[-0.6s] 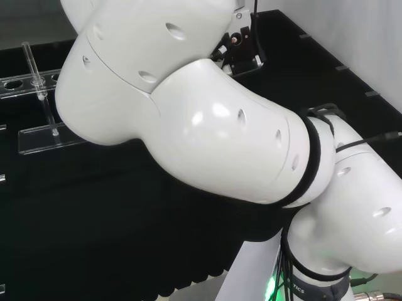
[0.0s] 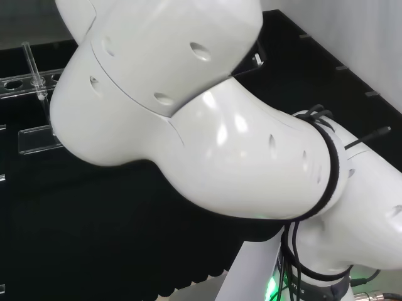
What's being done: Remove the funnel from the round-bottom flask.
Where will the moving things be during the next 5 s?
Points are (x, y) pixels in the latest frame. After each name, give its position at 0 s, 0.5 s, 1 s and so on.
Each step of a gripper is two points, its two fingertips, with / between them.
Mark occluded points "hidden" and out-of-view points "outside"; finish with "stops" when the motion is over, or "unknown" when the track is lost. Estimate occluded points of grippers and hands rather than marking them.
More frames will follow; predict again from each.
robot gripper: (195, 83)/(221, 98) (189, 84)/(216, 101) (183, 86)/(209, 104) (173, 88)/(199, 108) (166, 92)/(190, 113) (161, 97)/(183, 119) (158, 101)/(180, 123) (160, 106)/(177, 123) (164, 112)/(172, 120) (165, 105)/(171, 111) (164, 89)/(170, 96)

